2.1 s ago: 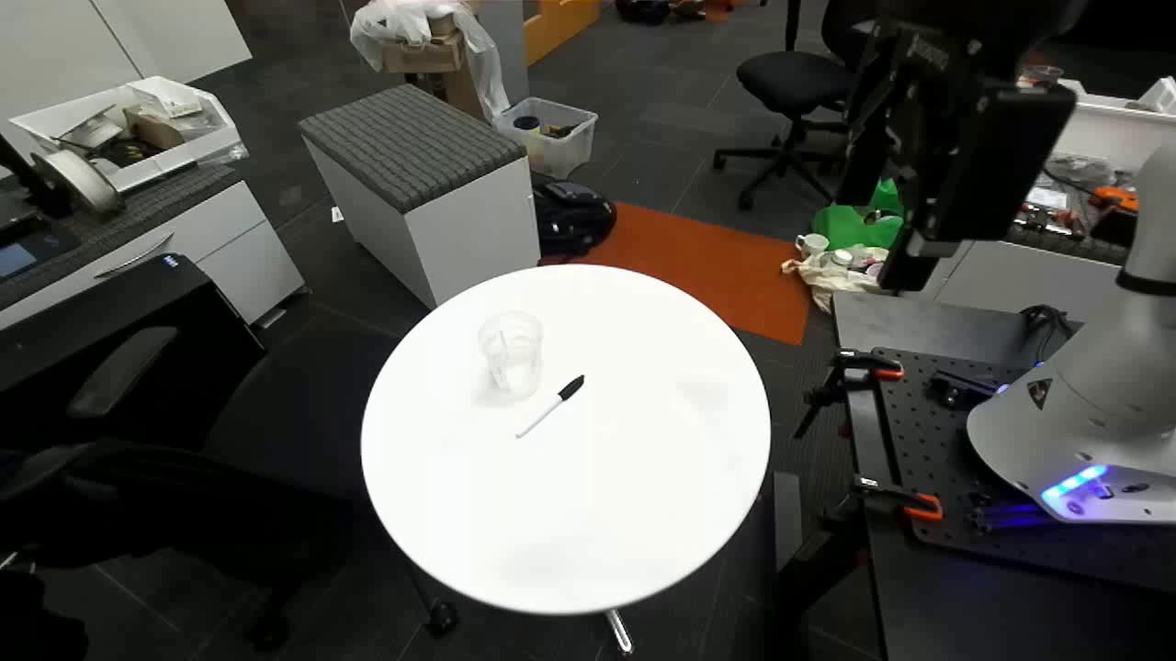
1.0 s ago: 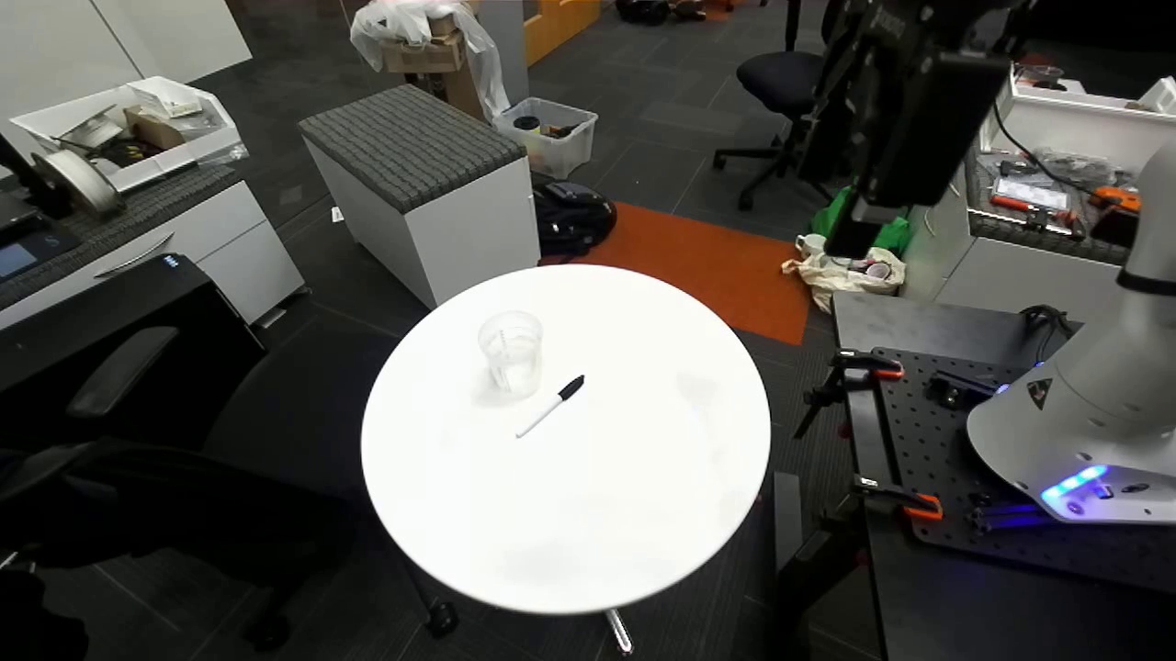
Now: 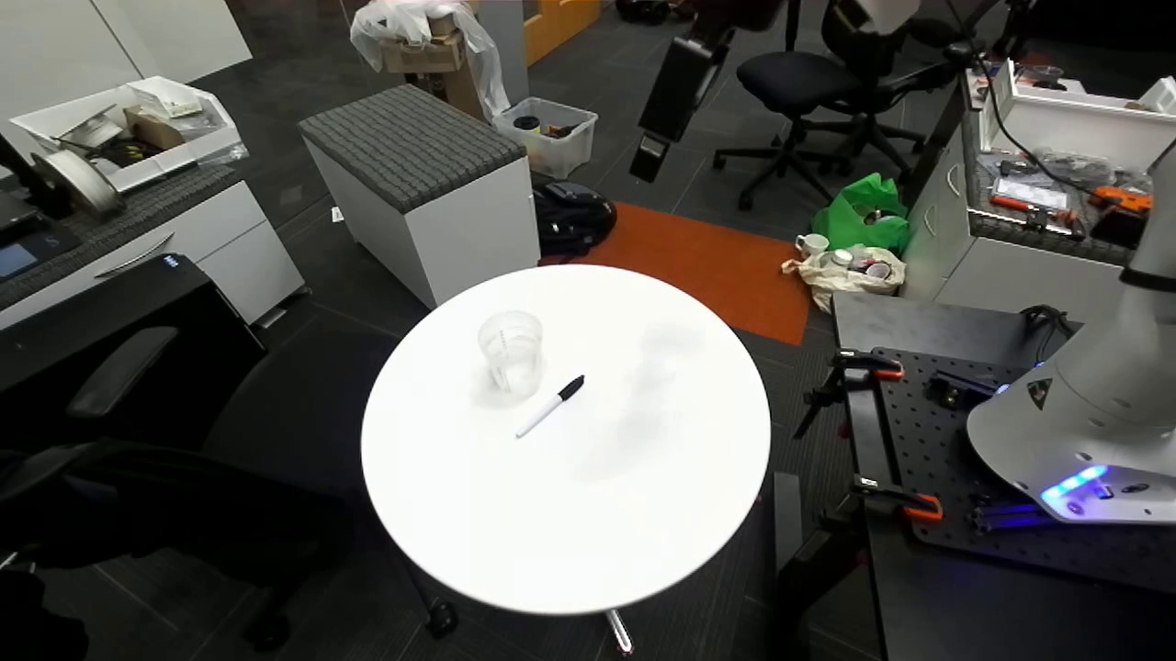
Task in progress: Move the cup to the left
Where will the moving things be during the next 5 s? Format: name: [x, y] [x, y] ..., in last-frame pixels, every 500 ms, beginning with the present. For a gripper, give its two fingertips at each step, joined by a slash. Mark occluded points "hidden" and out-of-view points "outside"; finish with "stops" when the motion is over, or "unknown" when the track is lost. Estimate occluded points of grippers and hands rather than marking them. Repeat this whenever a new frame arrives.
gripper: [664, 136]/[640, 173] [630, 202]/[603, 244] [609, 232]/[582, 271] [587, 239]/[557, 276] [580, 243]/[549, 280] [579, 244]/[548, 281] [567, 247]/[537, 282] [550, 261]/[522, 296] [535, 280]/[509, 314] [529, 294]/[504, 329] [524, 305]/[505, 331]

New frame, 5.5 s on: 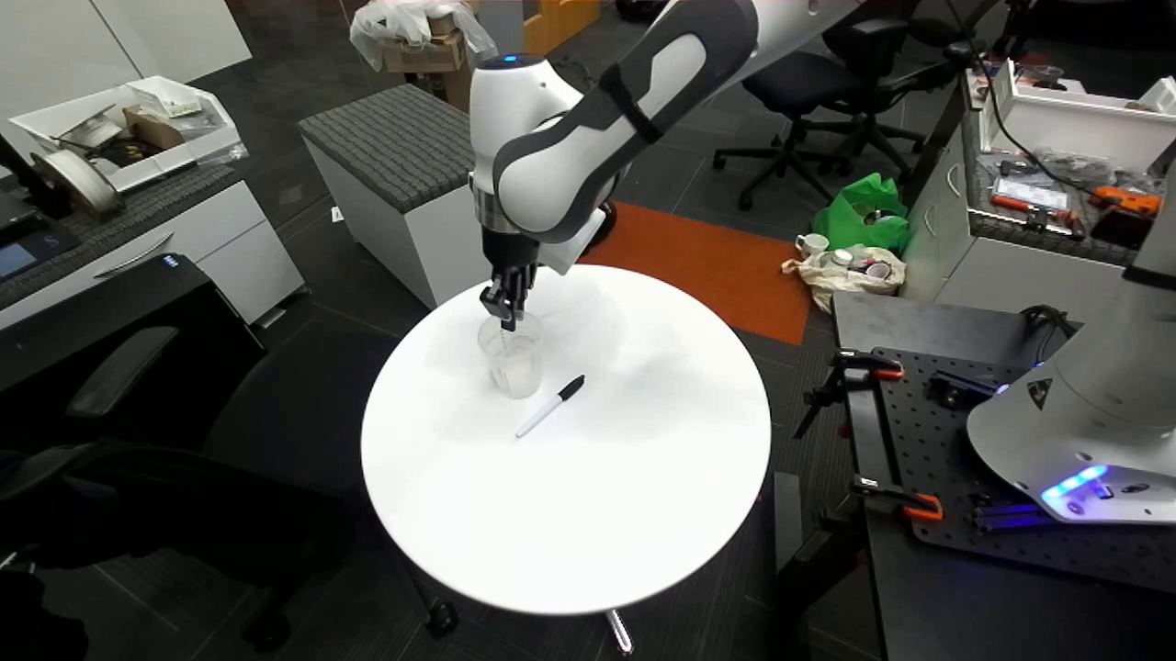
clear plastic cup: [513, 354] [502, 354] [491, 346] [487, 337] [490, 348] [496, 364] [501, 377] [506, 390] [506, 413] [504, 439] [505, 458]
gripper: [517, 316]/[508, 328] [510, 322]/[509, 323] [505, 317]/[504, 319] [497, 300]/[496, 301] [496, 311]/[496, 313] [507, 329]/[506, 331] [510, 343]/[510, 346] [501, 356]/[502, 358] [495, 378]/[496, 381] [487, 409]/[489, 412] [484, 430]/[486, 433]

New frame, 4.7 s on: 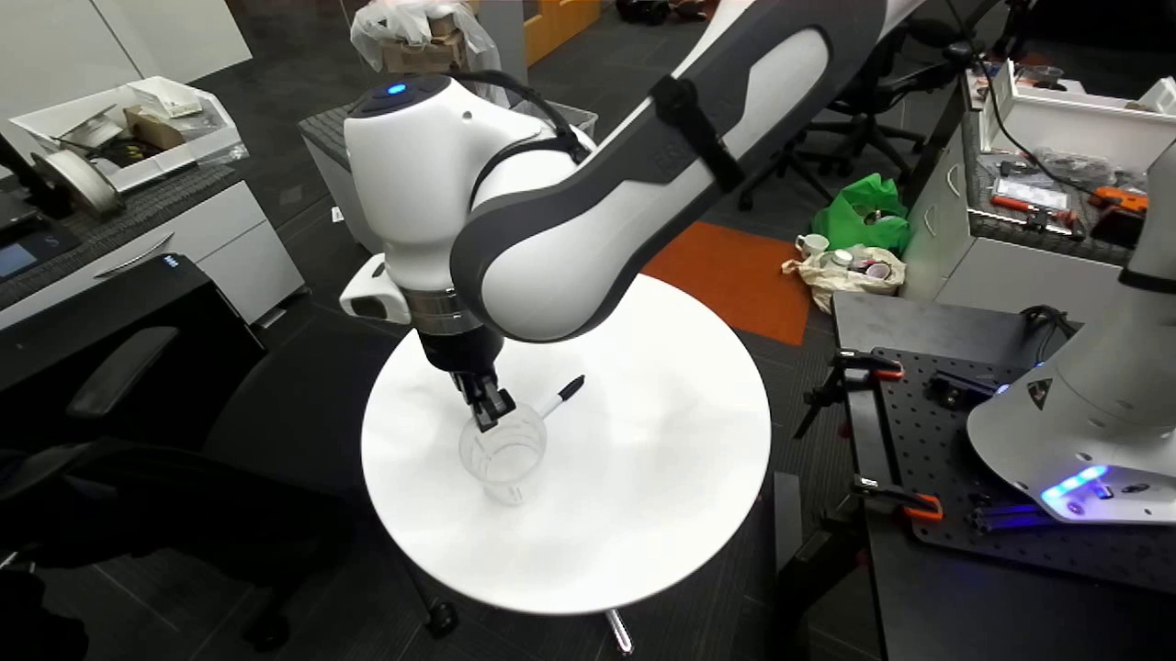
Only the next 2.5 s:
gripper: [484, 421]/[486, 424] [485, 435]/[487, 437] [480, 436]/[491, 446] [470, 416]/[502, 446] [470, 395]/[500, 438] [474, 345]/[489, 395]

